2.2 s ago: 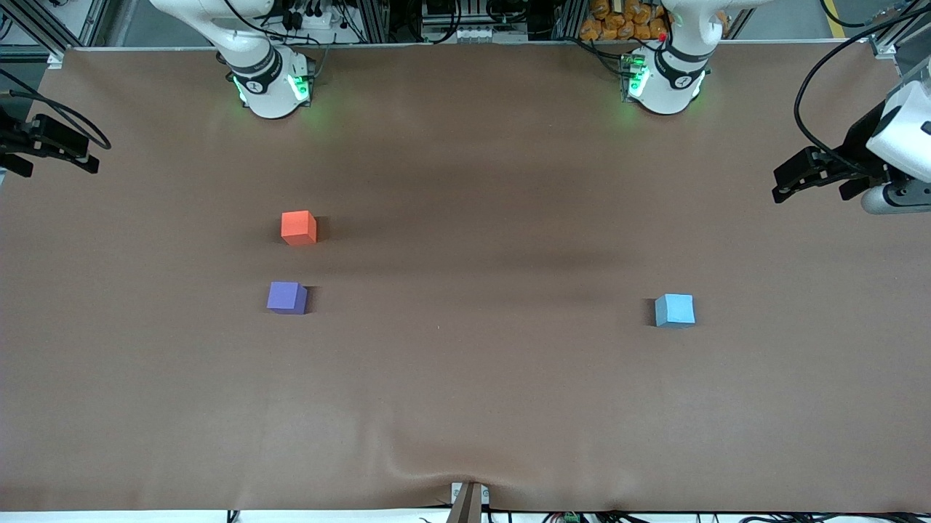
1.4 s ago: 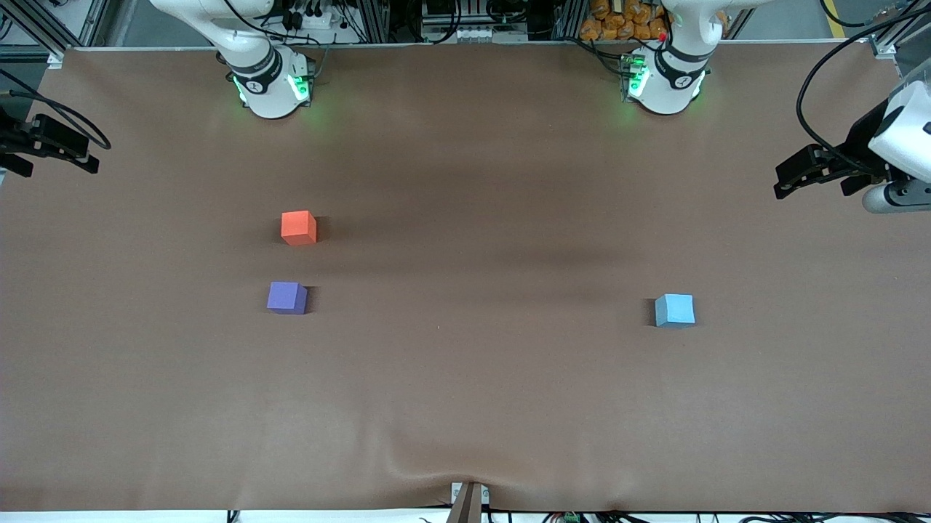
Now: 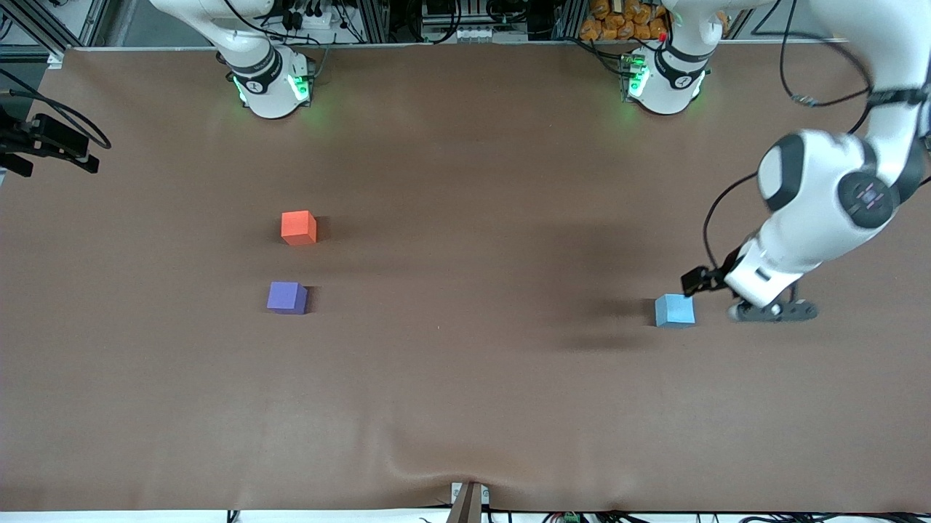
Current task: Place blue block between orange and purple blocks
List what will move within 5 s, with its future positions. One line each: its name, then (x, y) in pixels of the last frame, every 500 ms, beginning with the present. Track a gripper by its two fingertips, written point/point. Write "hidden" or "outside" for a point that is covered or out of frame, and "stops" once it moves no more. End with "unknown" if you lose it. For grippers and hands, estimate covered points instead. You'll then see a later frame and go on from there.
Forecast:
blue block: (675, 311) (675, 311) (675, 311) (663, 309) hidden hidden hidden hidden (428, 272) stops
robot's left gripper: (688, 293)/(733, 292) (670, 317)/(709, 319) (661, 319)/(697, 321) (657, 316)/(680, 318) (554, 304)/(576, 311) (434, 262)/(455, 271) (407, 263)/(436, 276) (483, 276)/(531, 286) (698, 274)/(756, 268) (772, 225)/(832, 213) (773, 202)/(832, 191)
robot's right gripper: (33, 171)/(95, 167) (34, 171)/(95, 167) (34, 171)/(95, 167) (34, 171)/(95, 167) (59, 173)/(121, 165) (152, 208)/(207, 193) (224, 249)/(271, 233) (325, 255)/(370, 252) (408, 251)/(447, 259) (418, 256)/(455, 265) (408, 265)/(446, 273)

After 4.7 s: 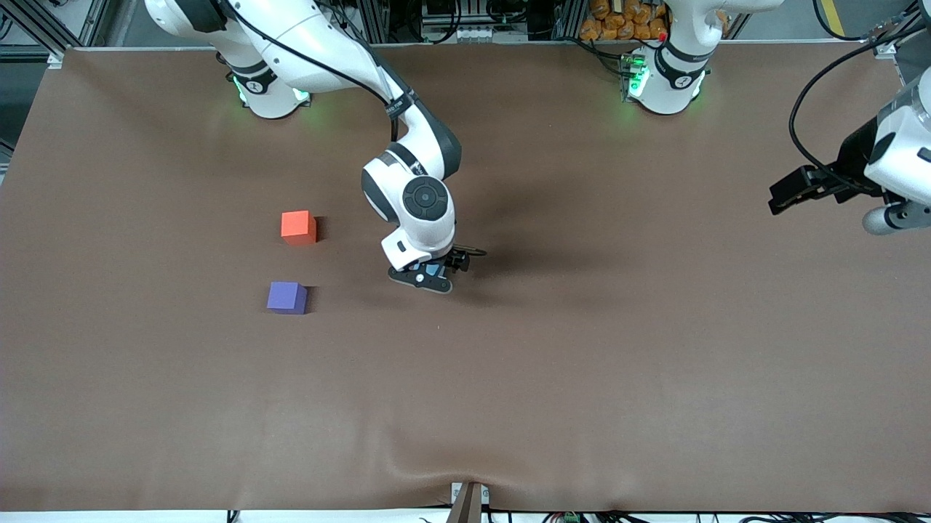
blue block: (428, 272) (428, 272) (428, 272) (384, 268) (339, 265) (293, 262) stops
robot's left gripper: (774, 210)/(833, 199) (773, 201)/(833, 191) (770, 205)/(830, 194) (762, 206)/(821, 196) (757, 206)/(815, 197) stops
robot's right gripper: (415, 260)/(452, 269) (406, 266)/(444, 272) (414, 270)/(436, 274) (316, 279)/(340, 282) (274, 254)/(296, 254) (276, 258)/(297, 257) (279, 264)/(300, 262) (268, 266)/(307, 263) (220, 255)/(266, 250) (101, 224)/(150, 217) (63, 165)/(123, 160)

